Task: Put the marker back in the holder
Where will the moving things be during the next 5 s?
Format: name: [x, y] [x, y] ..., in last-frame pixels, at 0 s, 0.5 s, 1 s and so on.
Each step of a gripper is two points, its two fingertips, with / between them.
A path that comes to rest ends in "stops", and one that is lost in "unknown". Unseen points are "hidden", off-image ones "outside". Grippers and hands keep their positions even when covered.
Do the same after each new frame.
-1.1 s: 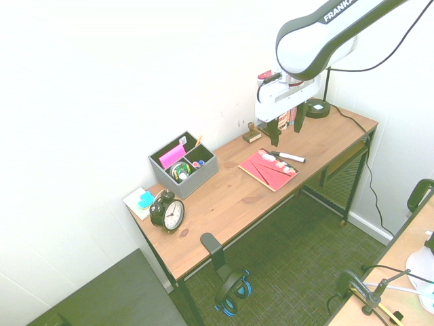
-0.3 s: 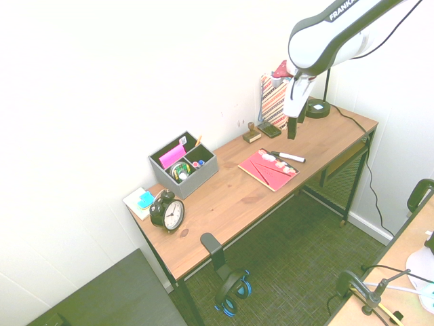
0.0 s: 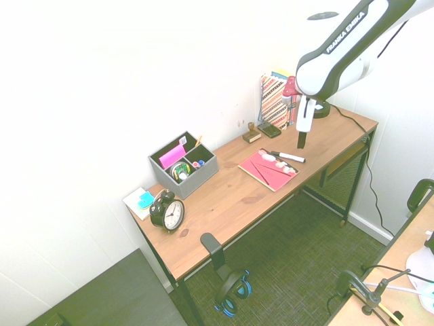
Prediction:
white marker with black cap: [288, 157] [288, 157] [288, 157] [288, 157] [288, 156] [281, 151] [249, 137] [222, 130] [210, 145] [209, 151] [206, 152]
robot gripper: [300, 148]/[304, 131] [306, 158]/[310, 141] [304, 162]/[307, 145] [297, 162]/[301, 146] [296, 160]/[299, 150] [289, 155]/[291, 151] [255, 140]/[259, 138] [223, 131]/[229, 131] [207, 148]/[213, 148] [207, 154]/[212, 154] [204, 154]/[211, 154]

